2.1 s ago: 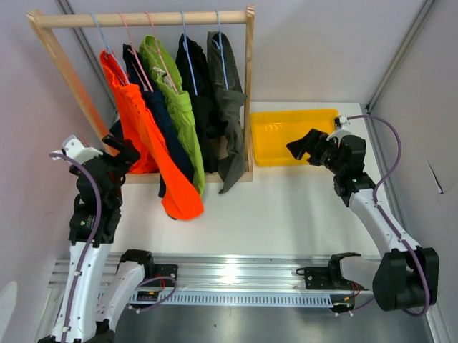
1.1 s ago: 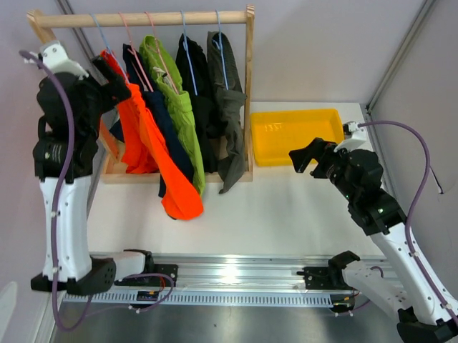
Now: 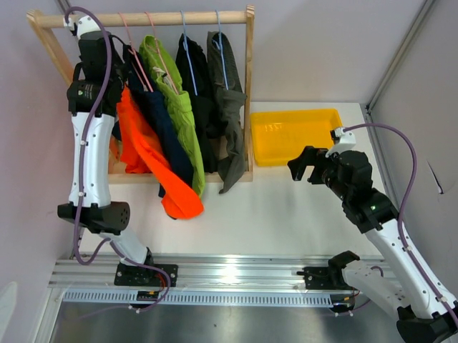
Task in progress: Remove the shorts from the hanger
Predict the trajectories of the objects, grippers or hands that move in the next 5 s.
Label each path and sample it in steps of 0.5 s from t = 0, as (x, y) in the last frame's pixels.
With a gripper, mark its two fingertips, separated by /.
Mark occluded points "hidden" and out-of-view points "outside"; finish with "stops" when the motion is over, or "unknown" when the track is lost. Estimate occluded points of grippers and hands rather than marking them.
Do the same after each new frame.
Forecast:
orange shorts: (149, 149) (147, 139) (128, 130) (127, 135) (128, 134) (133, 140) (147, 165) (153, 172) (187, 182) (213, 179) (224, 177)
light blue hanger: hidden hidden (87, 59) (87, 61) (86, 64) (91, 79) (112, 108) (112, 129) (108, 135) (152, 175) (139, 183)
robot's left gripper: (114, 69)/(114, 69) (109, 62)/(109, 62) (89, 58)/(89, 58) (99, 65)/(99, 65) (95, 69)/(95, 69) (96, 73)/(96, 73) (112, 87)/(112, 87) (105, 113)/(105, 113) (107, 111)/(107, 111) (177, 173)/(177, 173) (118, 176)/(118, 176)
robot's right gripper: (289, 162)/(314, 162) (281, 157)/(305, 156) (157, 164)/(183, 140) (113, 193)/(138, 168) (128, 159)/(129, 159) (146, 215)/(146, 214) (144, 193)/(145, 192) (166, 178)/(166, 177) (236, 169)/(236, 169) (231, 162)/(231, 162) (278, 134)/(278, 134)

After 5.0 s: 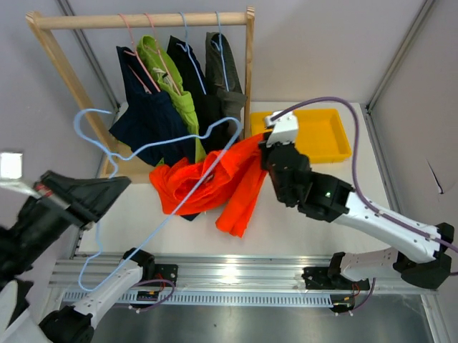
orange shorts: (213, 182) (319, 130) (335, 113) (306, 130) (293, 137) stops
light blue hanger: (143, 186) (103, 151) (95, 117) (104, 106) (103, 89) (100, 78) (97, 73) (85, 69) (78, 68) (72, 70) (68, 74)
navy shorts: (158, 133) (164, 140) stops
robot's left gripper: (130, 175)/(130, 175) (87, 139)/(87, 139) (92, 102)/(92, 102) (99, 95)/(99, 95) (91, 69)/(91, 69) (94, 56)/(94, 56) (87, 60)/(87, 60) (76, 81)/(101, 71) (88, 67)/(115, 58) (139, 81)/(158, 75) (146, 74)/(148, 73)
robot's right gripper: (268, 138)/(268, 138) (346, 48)/(346, 48) (352, 10)/(353, 10) (330, 75)/(331, 75) (290, 131)/(313, 135) (278, 146)/(300, 149) (262, 158)/(285, 159) (261, 162)/(285, 161) (266, 166)/(290, 167) (275, 167)/(300, 168) (277, 168)/(302, 169)

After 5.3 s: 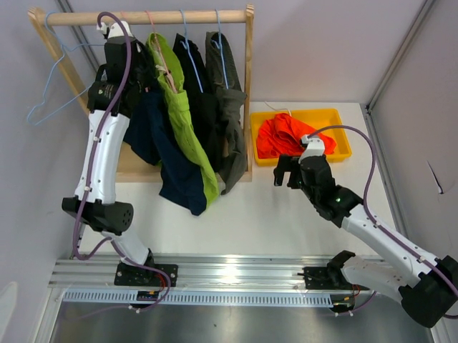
light blue hanger: (65, 76) (56, 78) (51, 80) (58, 76) (71, 69) (76, 68) (78, 68) (76, 68) (74, 69) (74, 72) (74, 74)
navy shorts: (162, 141) (153, 132) (148, 135) (149, 139) (156, 146) (164, 162) (170, 172) (208, 185) (303, 140) (302, 127) (285, 138)
pink hanger: (137, 59) (126, 57) (121, 61) (122, 64) (129, 82) (133, 99) (118, 106) (111, 113) (120, 119) (121, 112) (116, 93)
lime green shorts: (181, 119) (175, 119) (173, 120) (174, 120) (174, 121) (172, 121) (171, 121) (170, 121) (171, 126) stops
robot's left gripper: (145, 73)/(145, 73) (131, 67)/(131, 67) (127, 73)/(127, 73) (127, 78)/(127, 78) (127, 74)/(127, 74) (130, 85)/(130, 85) (130, 111)/(130, 111) (116, 108)/(116, 108) (123, 115)/(123, 115) (124, 115)/(124, 115) (123, 94)/(123, 94)
robot's right gripper: (275, 170)/(300, 169) (208, 157)/(239, 140) (132, 181)/(157, 160) (144, 164)/(145, 164) (161, 194)/(162, 193) (171, 201)/(172, 200) (167, 138)/(168, 137) (220, 187)/(221, 186) (304, 70)/(306, 70) (346, 36)/(348, 36) (304, 108)/(305, 108)

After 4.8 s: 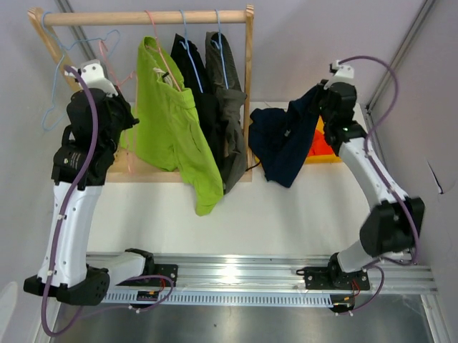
pink hanger: (123, 106) (109, 73) (108, 55) (112, 57) (111, 63) (113, 65) (112, 63) (104, 60) (101, 60) (104, 59) (108, 57)
lime green shorts: (172, 128) (172, 128) (171, 127) (170, 126) (170, 126) (170, 126) (170, 126) (169, 125) (167, 122) (163, 117) (162, 116)
pink hanger: (163, 58) (163, 58) (163, 57) (162, 54) (162, 54) (162, 54) (162, 54) (164, 54) (159, 52) (144, 51) (136, 54)
robot's left gripper: (127, 105)/(127, 105) (105, 64)/(105, 64) (113, 48)/(113, 48) (119, 65)/(119, 65) (113, 70)/(120, 67) (96, 64)/(108, 59) (141, 64)/(154, 61) (168, 64)/(176, 63) (167, 60)/(167, 60) (147, 56)/(147, 56) (146, 66)/(146, 66)
robot's right gripper: (314, 95)/(315, 95) (289, 120)/(309, 126) (274, 151)/(296, 155) (263, 158)/(286, 161) (264, 160)/(287, 162) (263, 162)/(287, 163) (264, 163)/(288, 164) (266, 162)/(291, 163) (261, 160)/(287, 158) (165, 153)/(196, 133) (133, 178)/(159, 156)

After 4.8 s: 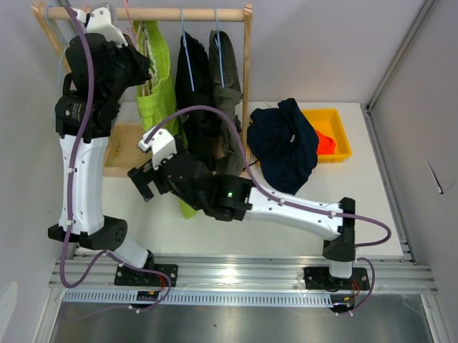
lime green shorts: (163, 116) (160, 116) (160, 133) (166, 159) (155, 174) (191, 190) (254, 161) (303, 108) (310, 138) (310, 150) (310, 150)
pink hanger: (140, 52) (132, 57) (133, 68) (134, 87) (125, 113) (109, 92) (131, 106) (137, 107) (139, 103) (135, 79) (138, 61)
black shorts: (198, 101) (198, 101) (198, 101) (198, 101) (198, 101) (200, 103) (199, 105) (204, 115) stops
robot's left gripper: (148, 60)/(148, 60) (141, 67)/(141, 67) (141, 70)/(141, 70) (141, 82)/(141, 82) (131, 109)/(131, 109) (117, 84)/(117, 84) (138, 100)/(138, 100) (143, 101)/(143, 101) (144, 97)/(144, 97) (141, 76)/(141, 76) (143, 46)/(143, 46)
robot's right gripper: (135, 176)/(162, 154) (132, 173)/(158, 152) (149, 193)/(149, 193) (151, 213)/(151, 213) (166, 136)/(166, 136) (205, 206)/(205, 206) (282, 77)/(282, 77) (330, 14)/(330, 14) (326, 57)/(326, 57) (284, 118)/(305, 122) (288, 132)/(310, 135)

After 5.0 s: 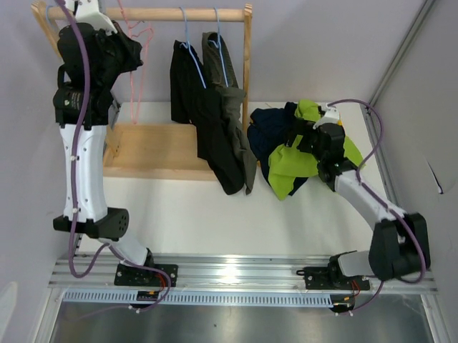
pink hanger: (137, 61) (147, 63) (156, 61) (147, 65) (149, 63) stops
black shorts: (204, 116) (204, 116) (204, 116) (204, 116) (204, 116) (201, 112) (194, 101) (183, 109) (182, 113) (180, 140) (185, 149)
light blue hanger: (191, 53) (191, 53) (191, 53) (191, 53) (191, 53) (194, 50) (173, 48) (165, 51) (164, 53) (157, 79) (155, 109)
robot's left gripper: (139, 45)/(139, 45) (152, 57)/(152, 57) (142, 73)/(154, 70) (158, 63)/(181, 62) (187, 71)/(208, 70) (204, 69)/(204, 69) (187, 65)/(187, 65) (174, 65)/(174, 65) (175, 70)/(175, 70) (160, 63)/(160, 63) (164, 91)/(164, 91)
robot's right gripper: (286, 132)/(308, 136) (300, 146)/(325, 145) (296, 156)/(321, 155) (295, 157)/(320, 156) (296, 159)/(321, 159) (295, 160)/(320, 159) (205, 160)/(233, 143) (164, 167)/(191, 149) (172, 151)/(172, 151) (172, 204)/(172, 204) (173, 168)/(173, 168)

